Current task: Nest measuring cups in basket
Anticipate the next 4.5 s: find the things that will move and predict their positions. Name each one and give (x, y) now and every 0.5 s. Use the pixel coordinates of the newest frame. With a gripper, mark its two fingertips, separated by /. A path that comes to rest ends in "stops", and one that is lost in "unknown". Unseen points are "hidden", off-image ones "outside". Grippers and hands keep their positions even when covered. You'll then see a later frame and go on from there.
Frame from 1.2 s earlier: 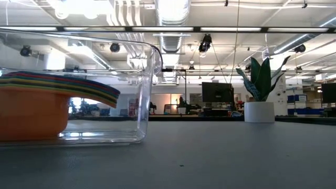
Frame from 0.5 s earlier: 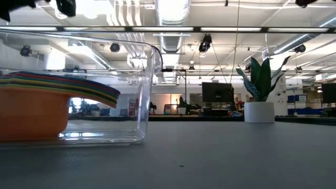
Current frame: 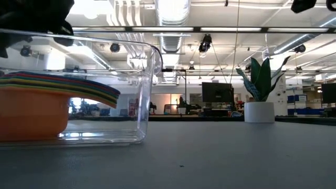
robot's left gripper: (72, 0)/(72, 0) (75, 10)/(75, 10) (80, 27)/(80, 27) (81, 28)/(81, 28) (81, 28)/(81, 28) (81, 28)/(81, 28) (81, 28)/(81, 28) (81, 23)/(81, 23) stops
robot's right gripper: outside outside (293, 26)/(293, 26) (293, 30)/(293, 31) stops

